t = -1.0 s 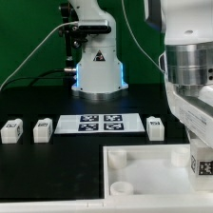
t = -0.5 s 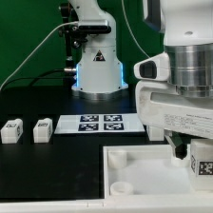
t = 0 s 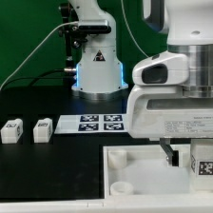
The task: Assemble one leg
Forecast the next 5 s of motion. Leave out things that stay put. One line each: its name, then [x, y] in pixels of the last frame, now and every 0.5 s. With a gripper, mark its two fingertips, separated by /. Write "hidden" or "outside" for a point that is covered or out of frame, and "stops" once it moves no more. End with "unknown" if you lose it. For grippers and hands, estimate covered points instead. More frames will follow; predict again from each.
gripper: [180, 163]/outside [186, 165]/outside [192, 164]/[211, 168] [197, 161]/[203, 170] [200, 159]/[202, 173] [194, 157]/outside [187, 160]/outside [178, 165]/outside [193, 165]/outside [196, 163]/[210, 170] [206, 163]/[206, 172]

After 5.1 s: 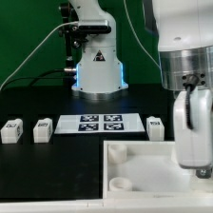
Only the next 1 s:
gripper: [205, 163]/[204, 172] [205, 159]/[203, 177] [209, 138]/[209, 155]

